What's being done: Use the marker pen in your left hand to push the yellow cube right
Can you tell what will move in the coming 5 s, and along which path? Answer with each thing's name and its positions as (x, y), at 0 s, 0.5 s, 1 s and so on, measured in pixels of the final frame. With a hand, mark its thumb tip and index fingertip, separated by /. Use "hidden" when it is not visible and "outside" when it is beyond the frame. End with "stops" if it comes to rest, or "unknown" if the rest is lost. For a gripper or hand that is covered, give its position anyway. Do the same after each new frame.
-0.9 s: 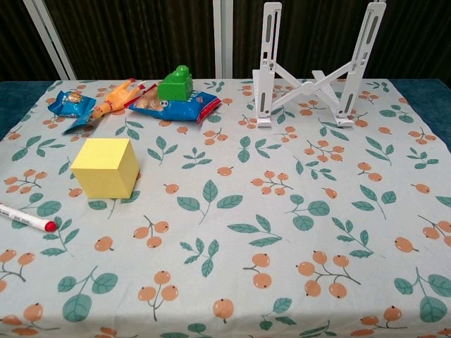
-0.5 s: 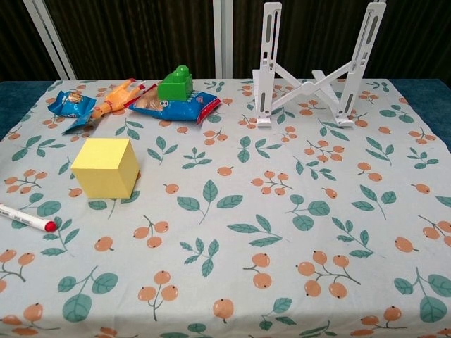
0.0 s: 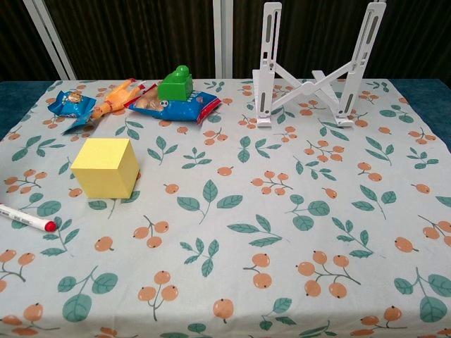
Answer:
white marker pen with red cap: (16, 215) (16, 215) (16, 215) (16, 215) (17, 214) (16, 213) (17, 200) (9, 172) (45, 172) (85, 166) (121, 156)
yellow cube: (106, 168) (106, 168) (106, 168) (106, 168) (106, 168) (106, 168) (106, 168) (106, 168) (116, 167) (144, 160) (175, 151)
left robot hand: outside (0, 208)/(11, 182) (3, 215)/(14, 194) (7, 222)/(18, 205) (10, 220)/(18, 207) (8, 219)/(17, 206) (2, 207)/(8, 193) (0, 179)/(1, 165) (38, 179)/(44, 165) (76, 172)/(83, 159) (110, 161)/(117, 149)

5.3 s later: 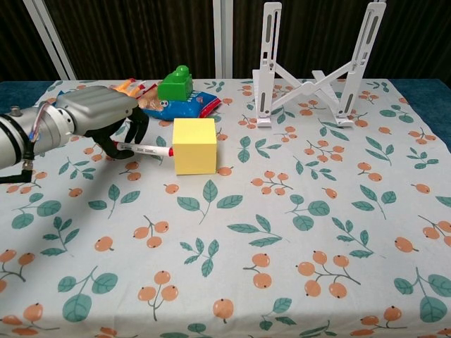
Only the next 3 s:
white marker pen with red cap: (143, 149) (168, 137) (153, 131) (181, 134) (221, 142) (199, 138) (160, 140)
yellow cube: (195, 146) (227, 138) (225, 140) (237, 142) (282, 149) (294, 153) (292, 154)
left robot hand: (130, 154)/(137, 142) (161, 142)/(168, 131) (146, 136)/(153, 125) (174, 139)/(181, 129) (214, 146)/(220, 135) (193, 143)/(199, 132) (142, 145)/(160, 123)

